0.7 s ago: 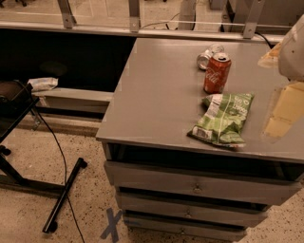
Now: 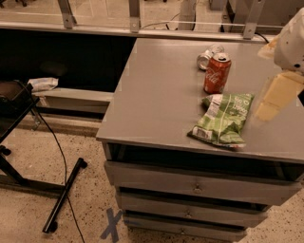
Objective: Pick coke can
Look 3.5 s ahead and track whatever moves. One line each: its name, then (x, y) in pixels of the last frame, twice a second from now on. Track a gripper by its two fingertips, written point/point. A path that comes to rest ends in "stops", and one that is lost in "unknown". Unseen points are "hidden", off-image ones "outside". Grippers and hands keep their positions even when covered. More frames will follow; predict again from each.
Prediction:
red coke can: (217, 73) (217, 73) (217, 73) (217, 73) (217, 73) (219, 69) (223, 58) (227, 50)
robot gripper: (257, 122)/(259, 54) (236, 100)/(245, 56) (215, 77)/(230, 58) (207, 73)/(218, 57) (204, 71)/(214, 57) (207, 65)/(216, 53) (216, 53)/(224, 41) (222, 44)/(229, 33)

